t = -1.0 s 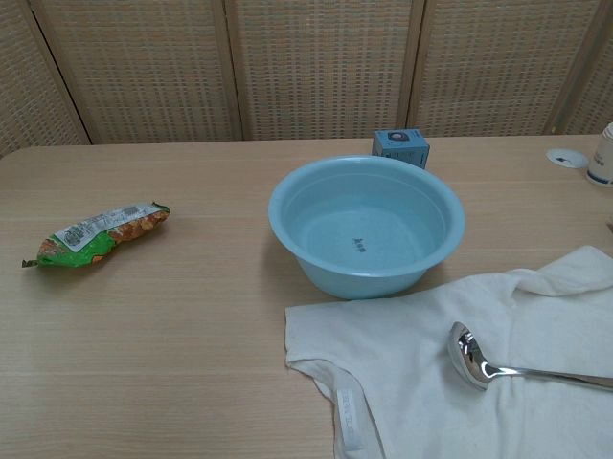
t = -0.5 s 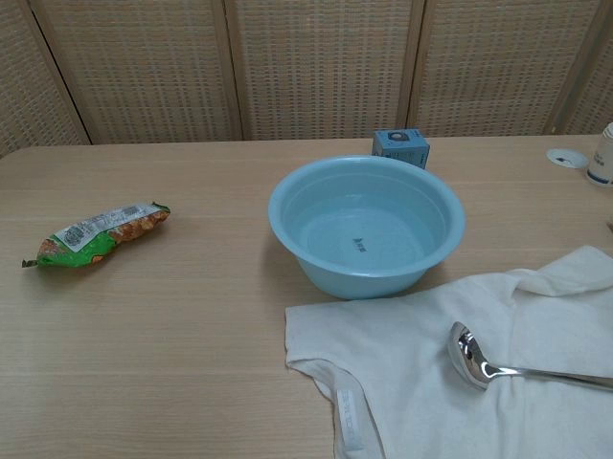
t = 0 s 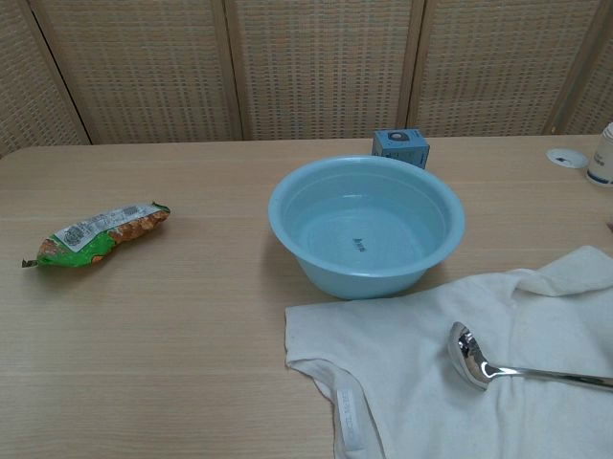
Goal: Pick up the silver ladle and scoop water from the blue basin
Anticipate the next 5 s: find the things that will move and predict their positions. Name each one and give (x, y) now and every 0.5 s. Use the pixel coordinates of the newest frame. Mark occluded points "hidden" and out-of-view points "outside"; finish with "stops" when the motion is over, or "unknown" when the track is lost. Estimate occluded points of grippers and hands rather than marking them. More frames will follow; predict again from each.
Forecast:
silver ladle: (551, 374) (551, 374) (551, 374) (551, 374) (554, 373) (553, 349) (565, 323) (526, 229) (464, 166) (443, 178) (446, 169)
robot's right hand: outside outside outside outside outside outside outside outside (536, 79) (484, 93) (471, 93)

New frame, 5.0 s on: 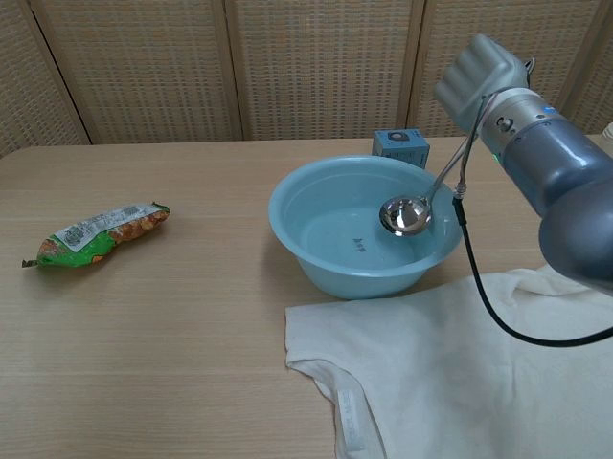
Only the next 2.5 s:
silver ladle: (446, 169) (440, 192) (427, 209) (428, 204) (437, 187) (441, 168)
robot's right hand: (471, 93) (458, 126) (460, 149) (470, 129) (490, 88) (496, 68)

